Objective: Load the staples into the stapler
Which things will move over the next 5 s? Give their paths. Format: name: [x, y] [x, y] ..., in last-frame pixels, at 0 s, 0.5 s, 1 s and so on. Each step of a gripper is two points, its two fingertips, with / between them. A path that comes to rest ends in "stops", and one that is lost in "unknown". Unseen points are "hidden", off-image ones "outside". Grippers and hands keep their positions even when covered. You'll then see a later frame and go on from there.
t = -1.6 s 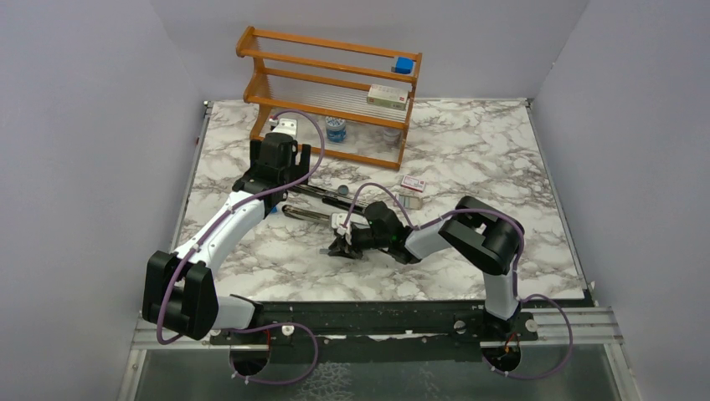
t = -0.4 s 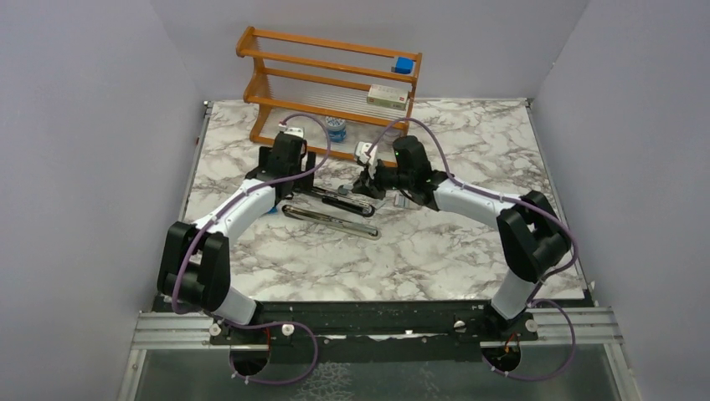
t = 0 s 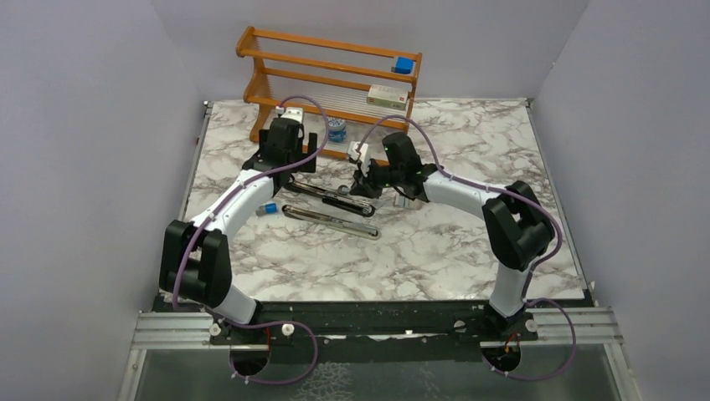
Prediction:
robot's left gripper: [275, 157]/[307, 160] [274, 164]/[306, 169] [275, 170]/[305, 168] stops

